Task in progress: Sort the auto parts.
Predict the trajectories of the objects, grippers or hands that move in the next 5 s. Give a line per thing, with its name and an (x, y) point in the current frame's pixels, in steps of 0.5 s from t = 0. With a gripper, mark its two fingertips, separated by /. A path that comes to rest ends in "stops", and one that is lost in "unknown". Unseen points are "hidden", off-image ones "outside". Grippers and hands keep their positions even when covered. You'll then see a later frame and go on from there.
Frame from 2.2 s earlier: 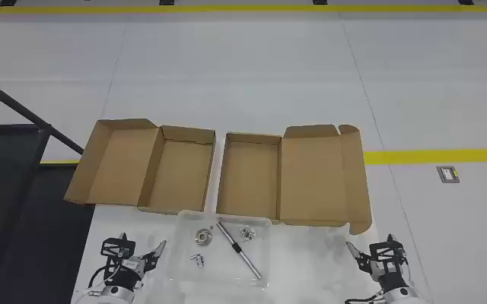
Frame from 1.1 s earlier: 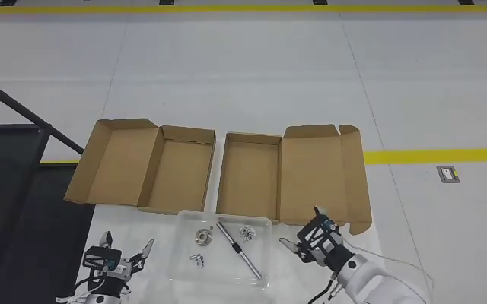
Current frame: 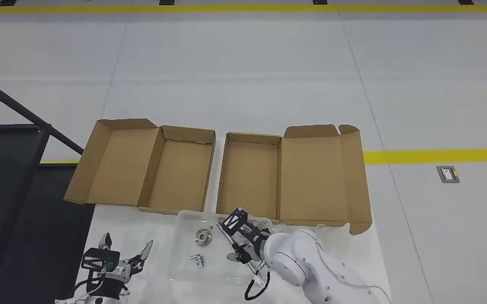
cylindrical metal coupling: (247, 233) hidden hidden hidden hidden hidden hidden hidden hidden (225, 188) (237, 160)
robot's right gripper: (227, 260)/(257, 227) (228, 255)/(258, 226) (234, 245)/(255, 227) (228, 222)/(229, 222) (220, 242)/(226, 232) (219, 247)/(232, 230) (226, 237)/(233, 229) (228, 231)/(229, 230) (223, 203)/(224, 202) (226, 199)/(227, 198) (245, 150)/(245, 150)

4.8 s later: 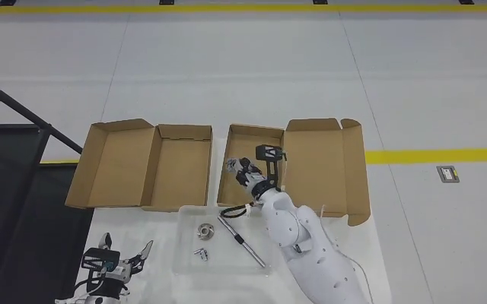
cylindrical metal coupling: (232, 165) (245, 153) (246, 161) stops
metal rod with black band: (241, 241) (241, 241) (241, 241) (241, 241) hidden hidden hidden hidden hidden (227, 221) (240, 199)
robot's right gripper: (236, 162)/(237, 162) (246, 150)/(246, 150) (232, 154)/(258, 157) (205, 173)/(234, 163) (221, 225)/(249, 204) (210, 246)/(243, 210) (226, 244)/(242, 226) (231, 245)/(242, 232) (233, 235)/(234, 234) (224, 215)/(225, 214) (236, 196)/(237, 196)

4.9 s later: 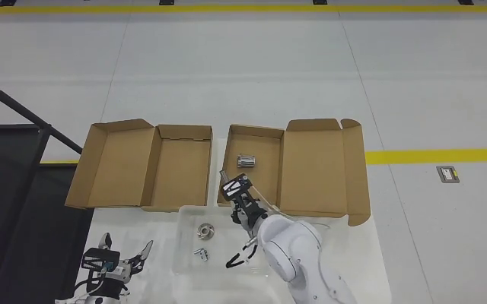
metal rod with black band: (238, 201) (249, 192) (260, 183) (269, 176) stops
robot's left gripper: (103, 234)/(154, 242) (103, 234)/(154, 242) (103, 234)/(154, 242) (103, 234)/(154, 242) (105, 231)/(155, 242) (128, 208)/(168, 245) (158, 202)/(180, 250) (168, 202)/(181, 252) (201, 196)/(198, 244) (204, 205)/(199, 254) (208, 214)/(199, 258)
robot's right gripper: (233, 201)/(234, 200) (258, 156)/(259, 156) (265, 169)/(265, 169) (256, 163)/(271, 164) (238, 156)/(254, 155) (224, 221)/(257, 189) (240, 245)/(275, 205) (250, 229)/(287, 193) (292, 229)/(334, 195) stops

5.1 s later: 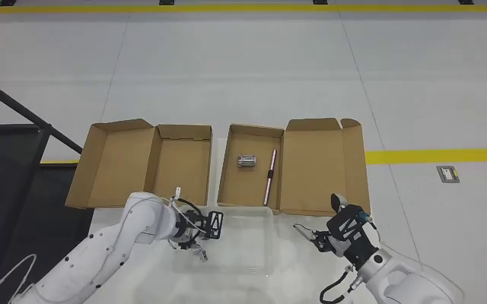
round metal flange: (205, 232) (205, 232) (205, 232) (206, 232) (206, 226) (198, 210) (181, 189) (175, 177) stops
robot's left gripper: (205, 214)/(198, 251) (206, 220)/(201, 245) (206, 220)/(203, 241) (207, 225)/(205, 238) (212, 224)/(211, 232) (191, 192)/(192, 200) (170, 176)/(173, 184) (160, 161)/(165, 167) (175, 165)/(179, 170) (170, 159)/(185, 178) (177, 148)/(187, 186)

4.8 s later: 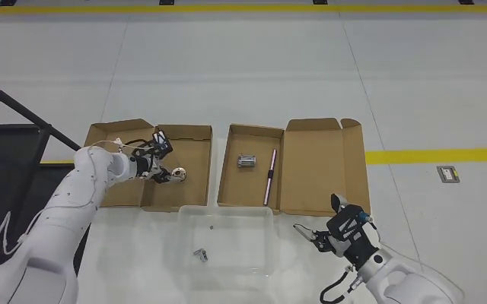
small metal elbow fitting: (201, 255) (201, 255) (201, 255) (201, 255) hidden hidden hidden hidden hidden hidden (193, 196)
robot's left gripper: (166, 149)/(182, 181) (198, 165)/(193, 210) (210, 208)/(185, 255) (218, 217)/(189, 260) (225, 226)/(193, 260) (224, 240)/(193, 264) (221, 246)/(195, 264) (218, 247)/(201, 258) (213, 243)/(211, 245) (219, 218)/(218, 220) (199, 191)/(199, 194)

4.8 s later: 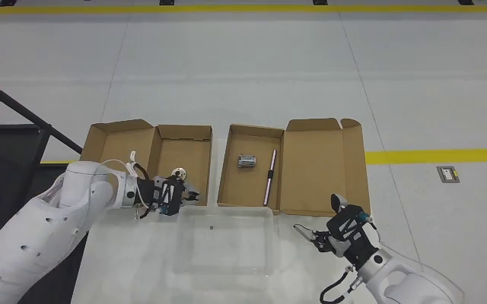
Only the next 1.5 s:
small metal elbow fitting: (195, 197) (190, 195) (186, 193) (181, 192)
robot's left gripper: (201, 192)/(201, 195) (196, 188)/(196, 191) (177, 180)/(177, 183) (187, 179)/(188, 189)

